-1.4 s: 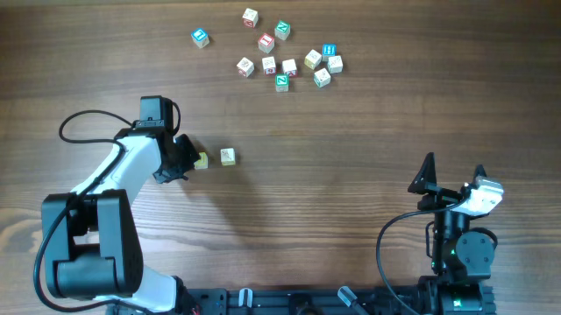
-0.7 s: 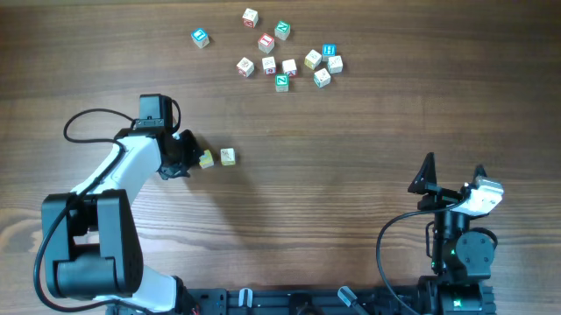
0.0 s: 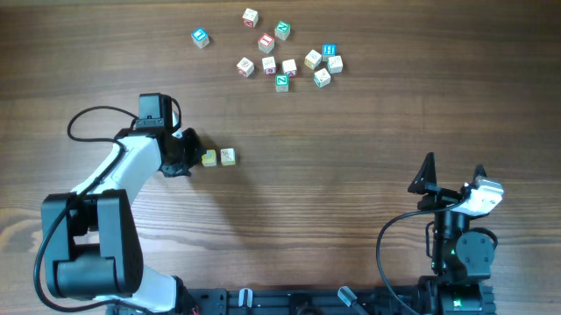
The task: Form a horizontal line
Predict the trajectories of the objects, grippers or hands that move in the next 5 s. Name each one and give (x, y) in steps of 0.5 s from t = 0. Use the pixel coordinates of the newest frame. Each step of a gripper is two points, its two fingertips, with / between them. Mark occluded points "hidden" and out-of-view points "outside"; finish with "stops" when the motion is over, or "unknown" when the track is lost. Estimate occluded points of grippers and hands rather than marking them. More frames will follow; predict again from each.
robot's left gripper: (198, 157)/(200, 156) (200, 159)/(202, 158) (207, 157)/(209, 155) (207, 181)/(207, 180) (233, 183)/(233, 183) (230, 170)/(230, 170) (211, 179)/(211, 179) (211, 176)/(211, 176) (200, 154)/(200, 154) (203, 157)/(203, 157) (207, 156)/(207, 156)

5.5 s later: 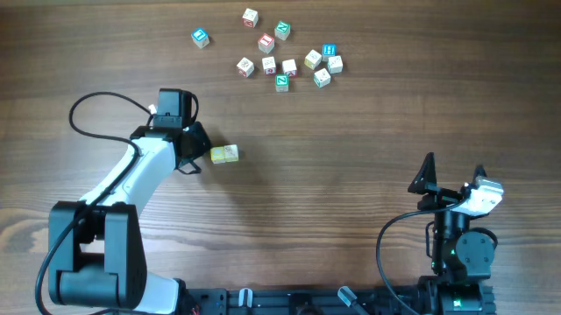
robot's left gripper: (195, 147)/(195, 147) (205, 143)/(205, 143) (210, 145)/(211, 144) (206, 145)/(206, 145) (208, 149)/(208, 149) (209, 149)/(209, 149) (210, 147)/(210, 147) (179, 146)/(180, 146) (129, 172)/(157, 144) stops

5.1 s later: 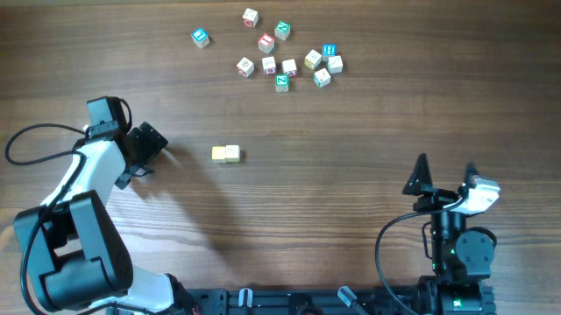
white picture block: (335, 64) (335, 64) (335, 64) (335, 64) hidden hidden hidden (299, 101) (258, 151) stops
robot's right gripper: (423, 155)/(468, 163) (417, 126)/(459, 131) outside (361, 28)/(374, 32) (330, 66)/(354, 63) (334, 61)/(347, 59) (342, 46)/(352, 45) (290, 103)/(300, 102) (254, 151)/(263, 151) (254, 153)/(270, 154) (256, 137)/(283, 139)

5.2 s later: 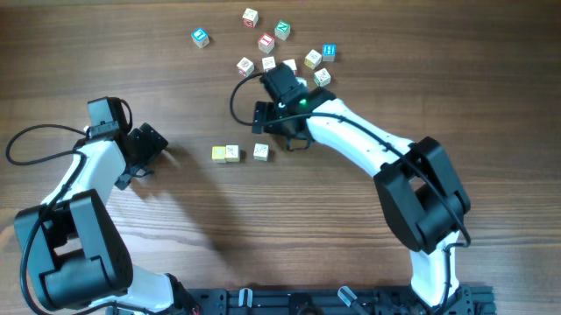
robot's right gripper: (261, 121)/(299, 126) (282, 127)/(304, 130) (277, 147)/(285, 147) (271, 149)/(279, 150) (268, 146)/(276, 147) (269, 150)/(276, 151) (268, 149)/(274, 150) (270, 145)/(276, 146) (268, 146)/(274, 147) (265, 146)/(272, 148) (270, 147)/(278, 149)

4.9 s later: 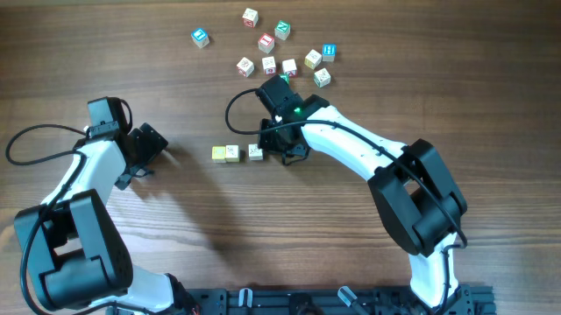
robot's right gripper: (267, 147)/(275, 148) (271, 147)/(278, 148) (269, 146)/(277, 148) (265, 147)/(273, 149) (269, 145)/(277, 146) (278, 146)/(286, 147) (280, 146)/(287, 147) (276, 146)/(285, 147) (276, 146)/(284, 147) (276, 146)/(284, 147) (273, 146)/(279, 147)

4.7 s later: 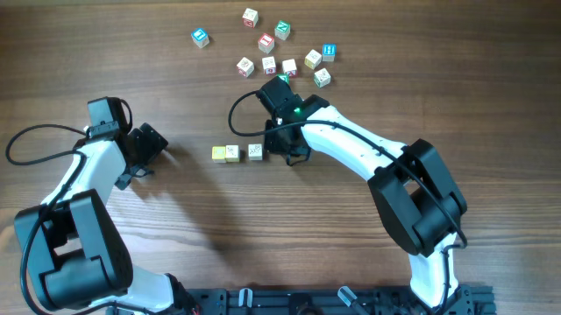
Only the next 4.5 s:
robot's right gripper: (276, 146)/(284, 147) (266, 149)/(272, 150) (264, 150)/(270, 151) (260, 149)/(266, 149) (258, 149)/(264, 150) (263, 149)/(269, 149) (261, 150)/(267, 150) (256, 151)/(262, 151) (254, 151)/(261, 151) (260, 118)/(261, 118)

